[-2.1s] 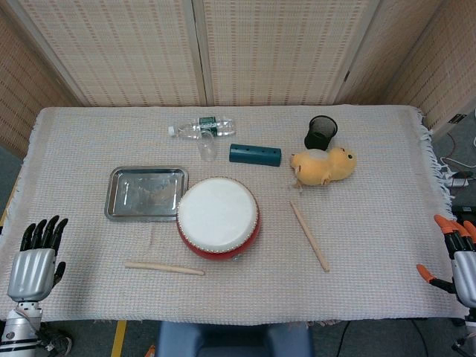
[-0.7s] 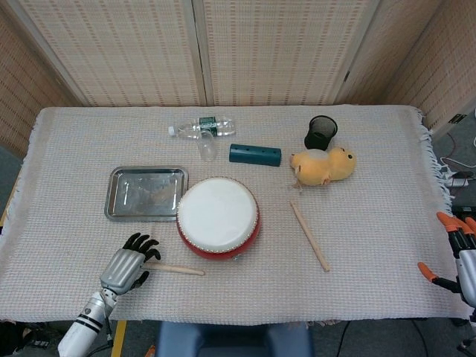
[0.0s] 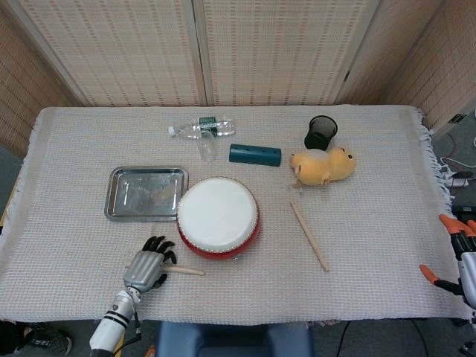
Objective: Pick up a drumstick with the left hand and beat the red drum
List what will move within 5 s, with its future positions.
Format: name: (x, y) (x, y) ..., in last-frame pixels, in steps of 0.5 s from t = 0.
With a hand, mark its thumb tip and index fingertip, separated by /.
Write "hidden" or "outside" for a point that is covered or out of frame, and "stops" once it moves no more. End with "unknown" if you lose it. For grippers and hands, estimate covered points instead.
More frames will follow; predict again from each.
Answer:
wooden drumstick: (164, 268) (164, 268) (157, 265) (144, 255) (136, 245) (132, 244) (139, 238) (145, 232) (149, 235) (150, 238) (151, 239)
left hand: (165, 274)/(176, 263) (170, 271)/(178, 265) (165, 269)/(170, 263) (154, 262)/(157, 253) (135, 248)/(146, 238) (125, 246)/(141, 237) (138, 236)/(152, 234) (154, 233)/(167, 232) (160, 238)/(170, 236) (170, 242)/(165, 237) (178, 242)/(169, 238)

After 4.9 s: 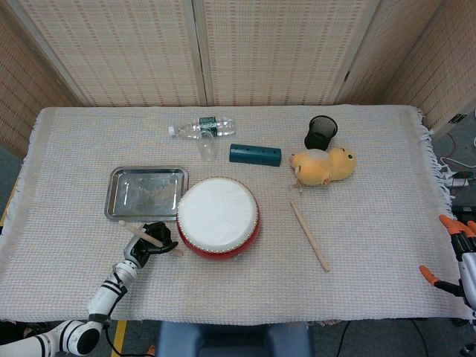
wooden drumstick: (151, 239) (153, 238) (155, 242) (158, 245) (156, 239) (149, 232) (149, 222) (175, 214) (179, 209) stops
left hand: (177, 242)/(168, 238) (181, 242)/(170, 239) (185, 248)/(173, 244) (189, 254)/(176, 249) (185, 252)/(172, 250) (172, 241)/(163, 244) (161, 225)/(155, 224) (164, 214)/(163, 207) (164, 209)/(165, 200) stops
right hand: (421, 266)/(440, 216) (422, 267)/(442, 216) (422, 268)/(442, 216) (422, 267)/(442, 216) (421, 267)/(441, 216) (420, 266)/(440, 215) (422, 258)/(444, 206) (424, 259)/(446, 208) stops

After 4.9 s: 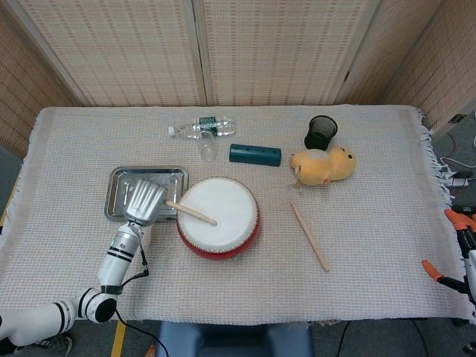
wooden drumstick: (178, 207) (180, 199) (182, 200) (182, 197) (181, 197) (181, 202) (180, 203) (179, 204) (183, 201) (178, 198) (172, 192)
left hand: (162, 206)/(164, 199) (164, 203)/(167, 193) (166, 203)/(168, 193) (166, 200)/(169, 190) (165, 199)/(169, 190) (165, 203)/(167, 194) (164, 203)/(166, 195) (164, 204)/(165, 196) (167, 202)/(169, 193) (162, 201)/(165, 191) (156, 195)/(160, 185)
right hand: (423, 261)/(445, 210) (423, 261)/(445, 210) (424, 262)/(447, 211) (425, 262)/(448, 211) (425, 262)/(448, 211) (424, 262)/(447, 211) (422, 263)/(445, 211) (415, 268)/(430, 217) (412, 270)/(425, 219) (413, 269)/(427, 218) (414, 268)/(429, 217)

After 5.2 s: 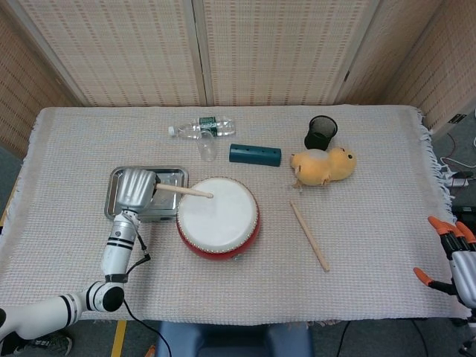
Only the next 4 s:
wooden drumstick: (170, 188) (138, 173) (146, 178) (155, 180) (159, 184) (160, 187) (162, 186) (167, 185) (170, 190)
left hand: (153, 192)/(158, 182) (124, 179)/(128, 170) (135, 185)/(137, 175) (144, 187)/(146, 176) (151, 189)/(152, 165) (151, 192)/(152, 157) (144, 195)/(148, 156) (124, 198)/(129, 158) (100, 196)/(104, 163)
right hand: (415, 268)/(429, 217) (416, 268)/(431, 218) (416, 267)/(431, 217) (417, 267)/(432, 216) (418, 267)/(434, 216) (418, 266)/(434, 215) (419, 266)/(436, 215) (421, 264)/(438, 213) (422, 261)/(439, 210)

